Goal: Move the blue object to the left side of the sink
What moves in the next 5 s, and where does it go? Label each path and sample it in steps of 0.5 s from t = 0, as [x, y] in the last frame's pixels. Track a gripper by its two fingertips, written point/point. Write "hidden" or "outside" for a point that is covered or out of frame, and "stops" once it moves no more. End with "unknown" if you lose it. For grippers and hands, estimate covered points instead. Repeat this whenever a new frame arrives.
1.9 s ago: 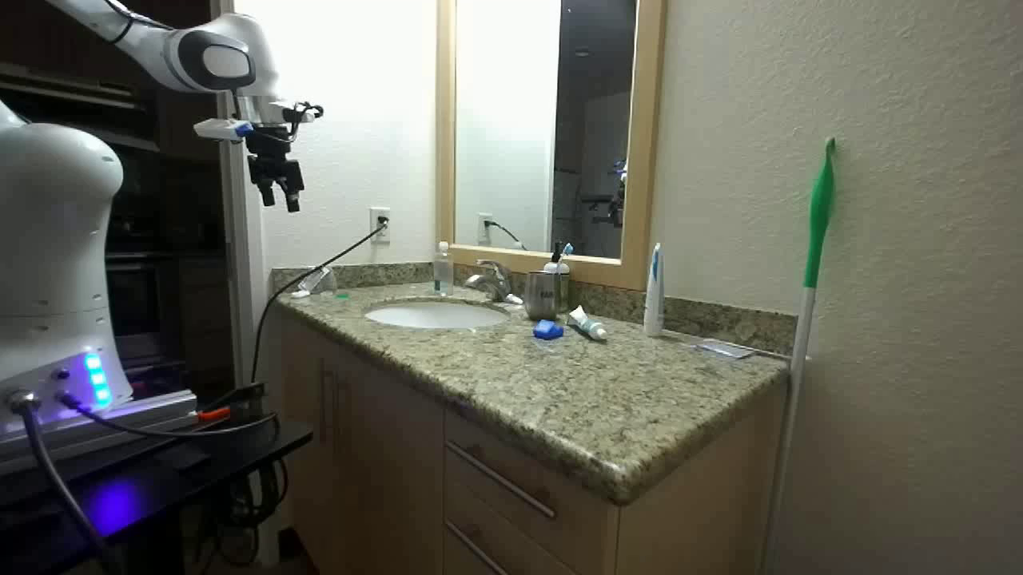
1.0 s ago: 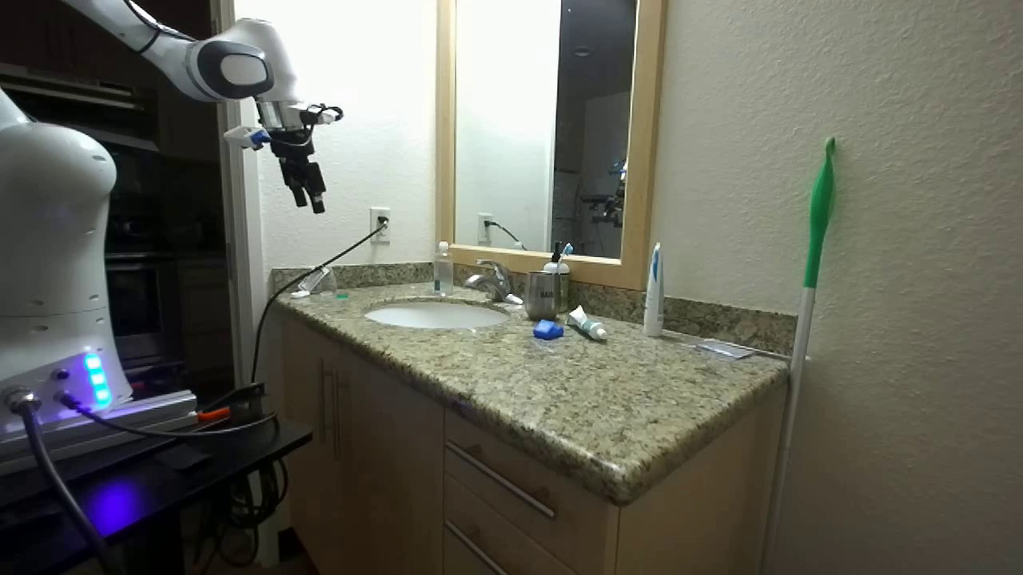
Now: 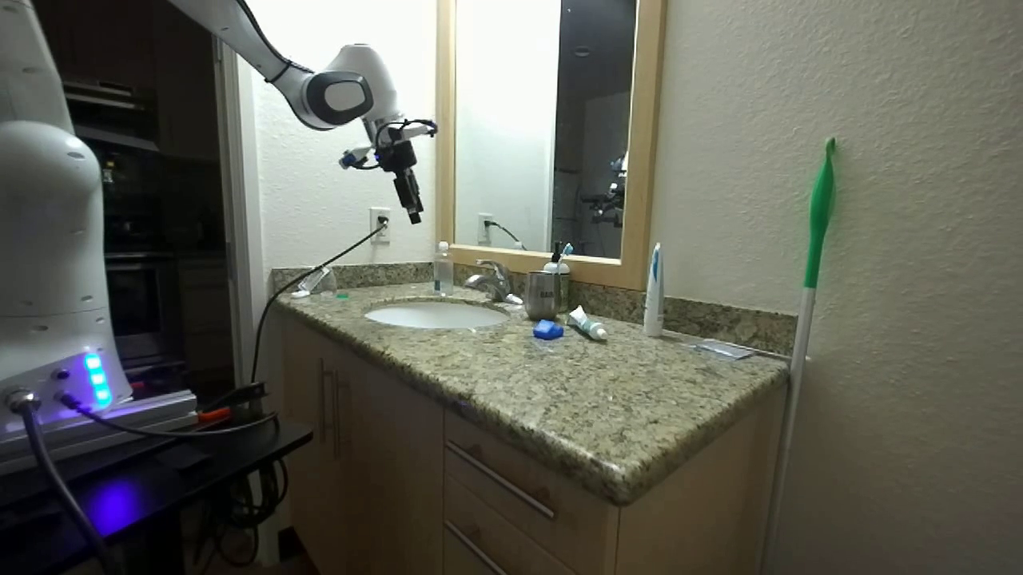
gripper: [417, 222]/[418, 212] [498, 235]/[507, 226] [508, 253]/[514, 247] [522, 281]/[514, 276] [523, 293]/[511, 289] [553, 302]/[532, 302] [548, 319]/[533, 312] [549, 323]/[535, 316] [557, 330]/[545, 323] [551, 339]/[543, 333] [546, 339]/[541, 334]

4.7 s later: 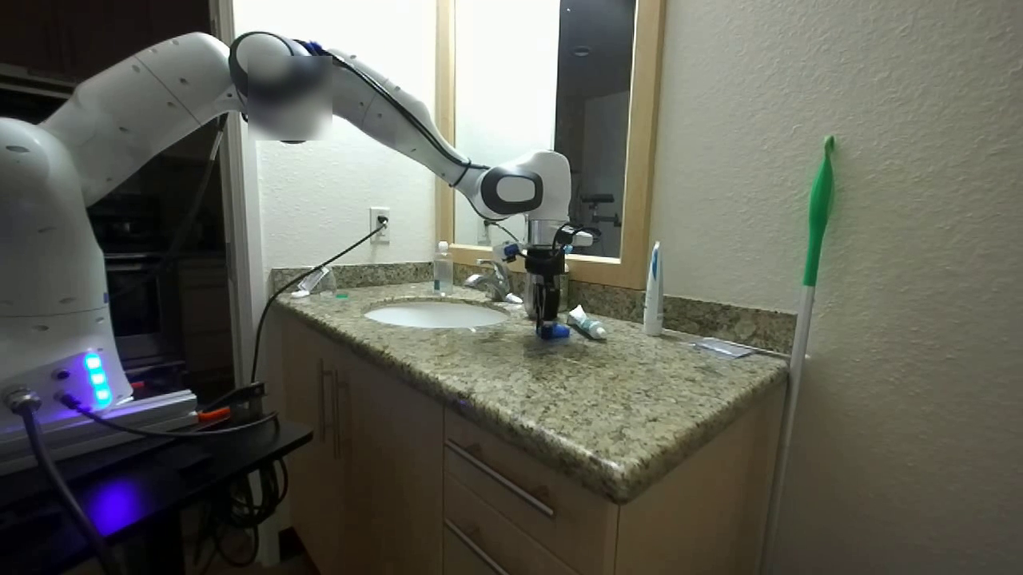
small blue case: [555, 331] [517, 302] [479, 272] [449, 250] [430, 257] [368, 265] [346, 256] [360, 253] [373, 257] [374, 269] [376, 280]
gripper: [546, 339]/[541, 334] [544, 336]/[539, 331] [495, 287]/[487, 283] [449, 252]/[437, 248] [435, 265]/[422, 262] [374, 273]/[359, 272] [351, 264]/[335, 263] [370, 256]/[356, 255] [381, 263]/[368, 262] [382, 282]/[370, 281] [382, 284]/[371, 283]

